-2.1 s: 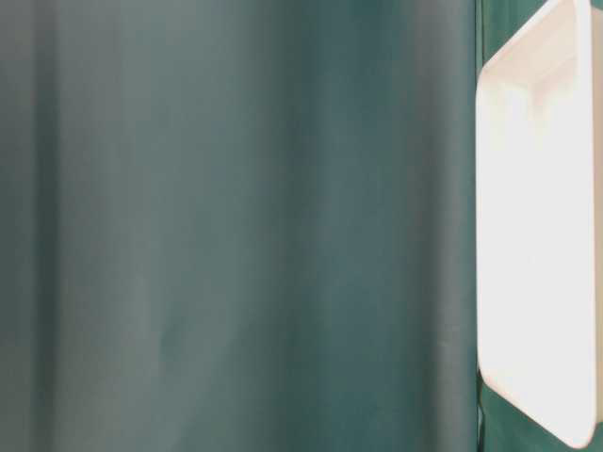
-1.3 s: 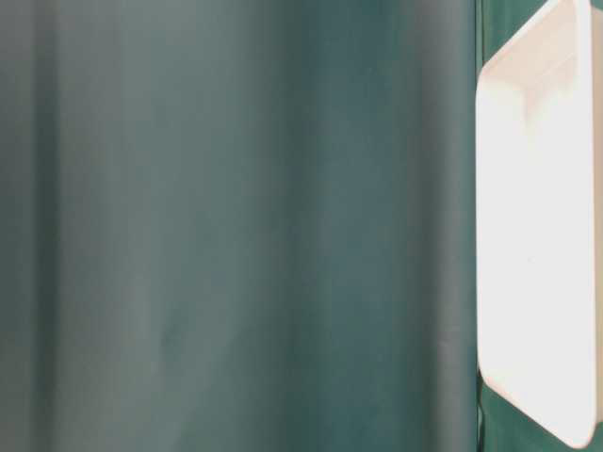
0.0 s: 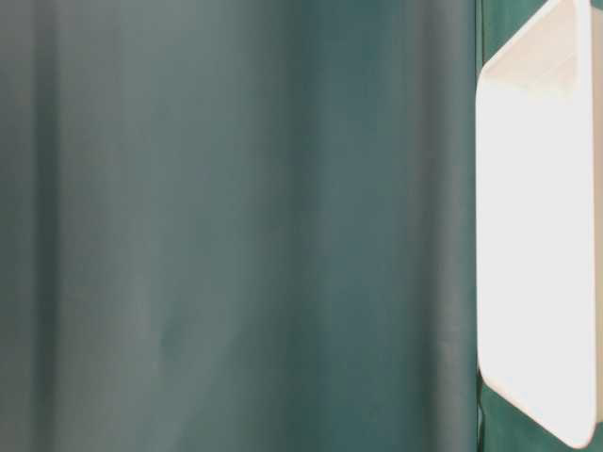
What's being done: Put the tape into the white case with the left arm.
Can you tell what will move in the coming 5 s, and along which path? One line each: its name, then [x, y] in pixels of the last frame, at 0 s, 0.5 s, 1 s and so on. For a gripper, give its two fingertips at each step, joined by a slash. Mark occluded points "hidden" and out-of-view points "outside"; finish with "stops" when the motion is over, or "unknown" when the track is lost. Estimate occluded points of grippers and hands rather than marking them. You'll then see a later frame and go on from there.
robot's left gripper: outside outside [348, 449]/outside [411, 374]/[435, 439] [442, 319]/[478, 370] [455, 309]/[496, 356] [495, 229]/[553, 249] [548, 124]/outside outside outside outside

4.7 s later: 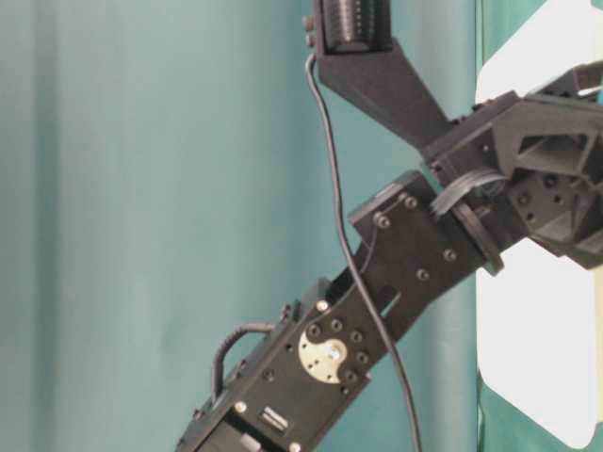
black tape roll: hidden hidden hidden hidden [576, 107] [499, 170] [457, 149] [499, 143] [532, 139] stops
robot's left gripper: outside outside outside [554, 49]/[575, 43] [521, 105]/[537, 102] [460, 170]/[469, 165] [431, 157]/[439, 150] [437, 155]/[446, 147] [431, 168]/[467, 140] [411, 192]/[446, 170] [396, 235]/[433, 232]

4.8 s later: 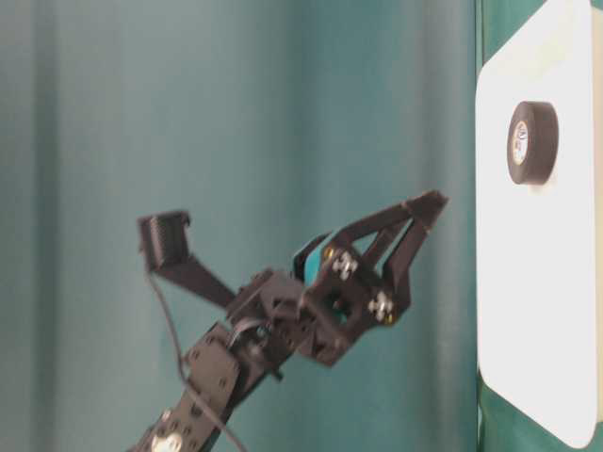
robot's left gripper: [398, 209]/[433, 197] [402, 286]/[442, 299] [380, 382]/[420, 423] [397, 435]/outside [405, 436]/outside [430, 345]/[472, 387] [482, 234]/[538, 246] [540, 177]/outside [592, 136]/outside outside outside

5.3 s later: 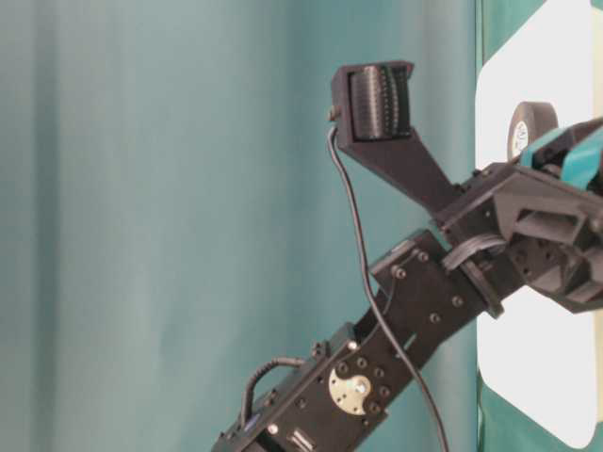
blue tape roll: hidden [596, 111] [533, 140] [510, 138] [516, 115] [559, 103] [568, 101] stops
robot's left gripper: outside outside [507, 160]/[524, 159] [517, 115]/[535, 112] [517, 99]/[534, 95] [495, 104]/[556, 92] [441, 154]/[495, 157] [416, 264]/[468, 299] [406, 370]/[448, 422] [412, 443]/outside outside

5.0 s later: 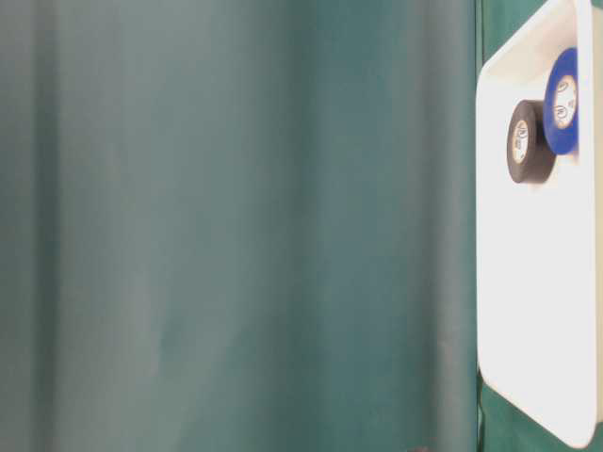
red tape roll: hidden hidden hidden hidden hidden hidden hidden hidden hidden [594, 257] [569, 255]
robot's left gripper: outside outside [515, 404]/outside outside outside outside outside outside outside outside [509, 237]/[520, 235]

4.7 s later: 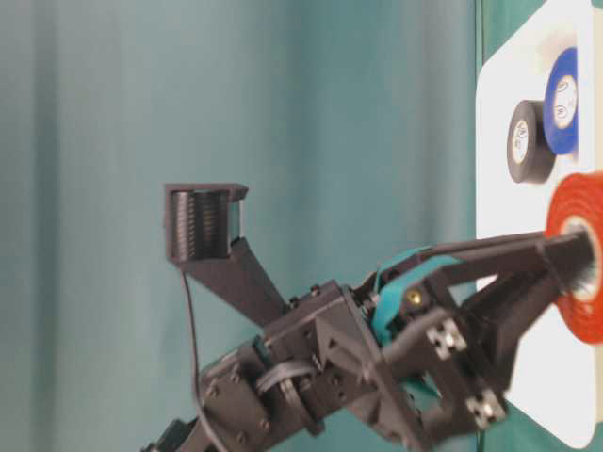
red tape roll: [594, 257] [553, 254] [512, 251] [487, 245] [508, 233] [537, 224] stops
robot's left gripper: [557, 235]/[575, 239] [483, 241]/[494, 240] [462, 248]/[473, 246] [462, 236]/[474, 233] [453, 238]/[486, 231] [435, 249]/[475, 243] [389, 293]/[429, 306] [389, 388]/[421, 422] outside outside outside

